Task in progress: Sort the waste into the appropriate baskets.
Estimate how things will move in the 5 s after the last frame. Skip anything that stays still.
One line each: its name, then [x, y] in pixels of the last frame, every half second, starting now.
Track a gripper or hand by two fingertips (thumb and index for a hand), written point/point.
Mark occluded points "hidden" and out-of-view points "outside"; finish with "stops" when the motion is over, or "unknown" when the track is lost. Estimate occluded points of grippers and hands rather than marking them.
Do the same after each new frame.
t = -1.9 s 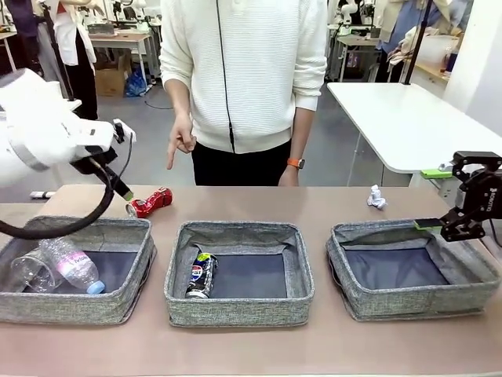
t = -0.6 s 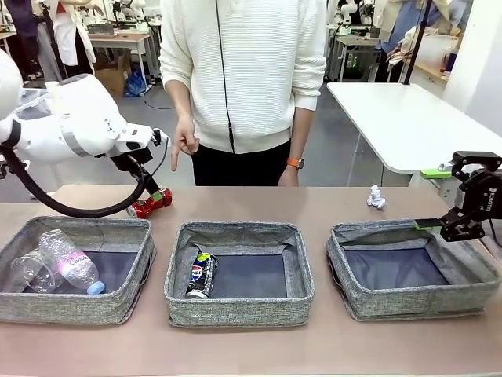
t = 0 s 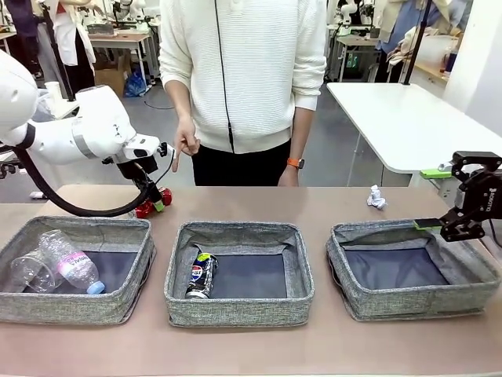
crushed red soda can: [150, 203] [148, 200] [146, 198] [144, 196] [129, 186] [120, 177] [142, 168] [199, 152] [233, 112] [254, 78] [254, 77]
hand on the left: [195, 152]/[174, 172] [194, 153]/[175, 173] [194, 154]/[177, 174] [194, 155]/[178, 174] [180, 174]/[169, 188] [170, 189]/[163, 200] [175, 190]/[168, 200] [186, 191]/[179, 201] [200, 190]/[193, 201] stops
hand on the right: [279, 188]/[286, 199] [278, 189]/[286, 199] [278, 189]/[285, 199] [277, 189]/[284, 200] [268, 188]/[275, 198] [260, 187]/[267, 197] [263, 188]/[270, 199] [276, 189]/[283, 200] [287, 190]/[293, 201] stops
robot's left gripper: [161, 210]/[150, 198] [157, 206]/[157, 205] [158, 206]/[155, 202] [156, 205]/[151, 201] [138, 159]/[129, 162] [135, 173]/[125, 179] [154, 162]/[143, 169] [215, 163]/[196, 168] [255, 116]/[235, 120] [272, 89]/[251, 94] [275, 89]/[254, 93]

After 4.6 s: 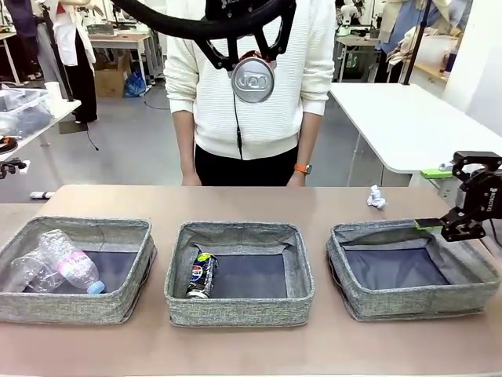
crushed red soda can: [253, 77] [255, 77] [257, 76] [257, 76] [257, 76] [257, 76] [253, 124] [244, 190] [236, 241] [245, 270] [253, 272]
hand on the left: [199, 188]/[192, 200] [199, 188]/[191, 199] [198, 188]/[190, 199] [223, 170]/[224, 179] [238, 168]/[231, 187] [243, 170]/[229, 193] [238, 172]/[226, 194] [226, 176]/[218, 196] [214, 181]/[208, 197] [212, 182]/[207, 197] [210, 180]/[205, 192]
robot's left gripper: [271, 89]/[250, 94] [276, 89]/[255, 93] [274, 88]/[254, 93] [275, 88]/[254, 93] [275, 88]/[254, 93] [275, 88]/[254, 93] [274, 95]/[254, 100] [252, 216]/[236, 218] [249, 236]/[235, 237] [257, 232]/[229, 234] [268, 226]/[226, 230]

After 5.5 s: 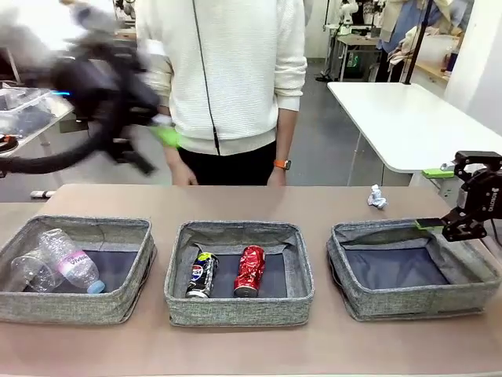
hand on the right: [267, 188]/[275, 199] [269, 188]/[276, 199] [271, 188]/[278, 199] [275, 186]/[282, 197] [295, 174]/[310, 186] [330, 161]/[359, 174] stops
robot's left gripper: [209, 159]/[182, 179] [61, 164]/[65, 210] stops
robot's right gripper: [417, 223]/[422, 176] [417, 223]/[422, 176] [417, 223]/[422, 176] [417, 223]/[422, 176] [417, 223]/[422, 176] [417, 223]/[422, 176] [417, 223]/[422, 176] [398, 188]/[391, 154] [398, 167]/[378, 146] [429, 163]/[394, 155] [441, 183]/[405, 185]

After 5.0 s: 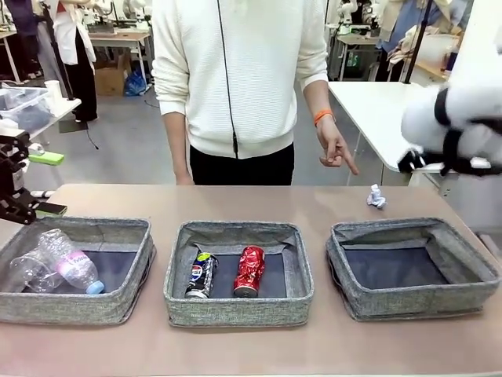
crumpled white paper: [376, 198] [376, 198] [376, 198] [376, 198] [376, 198] [376, 198] [377, 198] [391, 194] [419, 184] [435, 200] [442, 216]
hand on the left: [194, 188]/[186, 200] [194, 189]/[186, 200] [194, 189]/[186, 200] [194, 189]/[186, 200] [194, 189]/[186, 200] [194, 189]/[186, 200] [194, 189]/[186, 200] [193, 190]/[185, 201] [191, 190]/[183, 201] [180, 190]/[173, 201] [170, 190]/[163, 201]
hand on the right: [328, 162]/[358, 174] [326, 161]/[355, 175] [325, 161]/[354, 175] [325, 161]/[352, 174] [324, 161]/[351, 174] [325, 161]/[351, 174] [325, 161]/[351, 174] [316, 164]/[338, 175] [295, 170]/[306, 178] [277, 180]/[283, 188] [266, 188]/[272, 199]
robot's right gripper: [441, 183]/[405, 185] [404, 165]/[373, 161] [397, 179]/[367, 175] [387, 184]/[360, 180] [388, 191]/[361, 186] [377, 198]/[374, 198] [380, 199]/[369, 197] [378, 198]/[375, 198] [390, 185]/[387, 185] [445, 186]/[441, 185] [433, 213]/[430, 212]

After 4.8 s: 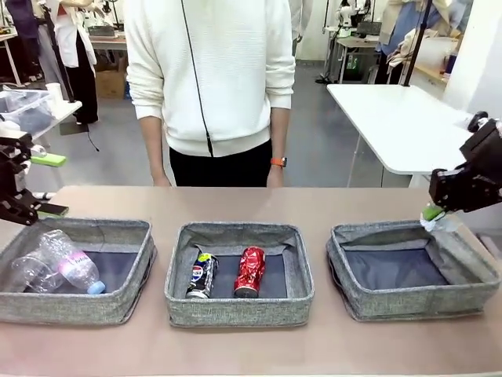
crumpled white paper: [439, 220] [447, 211] [435, 191] [315, 155] [270, 124] [258, 96] [256, 58] stops
hand on the left: [171, 190]/[164, 201] [169, 190]/[162, 201] [169, 191]/[162, 202] [187, 191]/[180, 202] [192, 191]/[185, 202] stops
hand on the right: [267, 188]/[274, 198] [264, 188]/[271, 200] [267, 188]/[274, 200] [279, 189]/[285, 200] [283, 190]/[289, 201] [283, 190]/[289, 201] [283, 190]/[289, 201] [282, 190]/[289, 201] [282, 189]/[289, 200] [285, 166]/[280, 172] [338, 166]/[373, 181]
robot's right gripper: [433, 213]/[430, 212] [438, 205]/[434, 204] [422, 190]/[417, 189] [316, 158]/[309, 158] [249, 116]/[242, 117] [240, 88]/[233, 88] [243, 53]/[236, 53] stops

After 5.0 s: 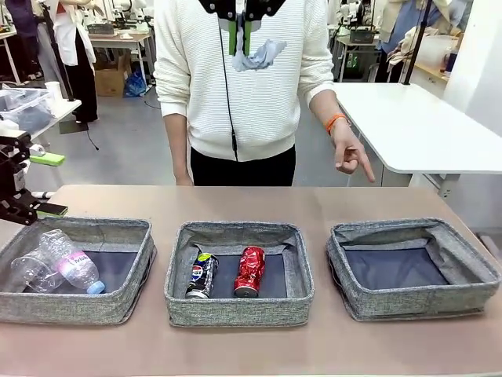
crumpled white paper: [258, 55] [258, 55] [303, 82] [381, 163] [405, 188] [406, 209] [391, 227] [365, 267] stops
hand on the left: [193, 191]/[186, 202] [193, 191]/[186, 202] [193, 191]/[186, 202] [193, 191]/[186, 202] [192, 191]/[184, 202] [192, 191]/[185, 202] [193, 191]/[186, 202] [191, 191]/[184, 202] [185, 190]/[178, 201] [175, 189]/[168, 200] [172, 190]/[165, 201]
hand on the right: [338, 166]/[373, 181] [337, 170]/[373, 188] [336, 170]/[371, 188] [334, 171]/[367, 189] [333, 171]/[366, 188] [334, 171]/[366, 188] [334, 169]/[367, 187] [317, 163]/[336, 179] [290, 162]/[292, 174] [272, 188]/[278, 198] [268, 188]/[275, 199]
robot's right gripper: [242, 49]/[235, 49] [242, 49]/[235, 49] [282, 73]/[277, 73] [367, 157]/[364, 156] [398, 184]/[394, 183] [399, 207]/[395, 206] [420, 201]/[379, 193] [417, 202]/[380, 194] [419, 196]/[376, 188] [424, 182]/[392, 151] [424, 180]/[394, 147]

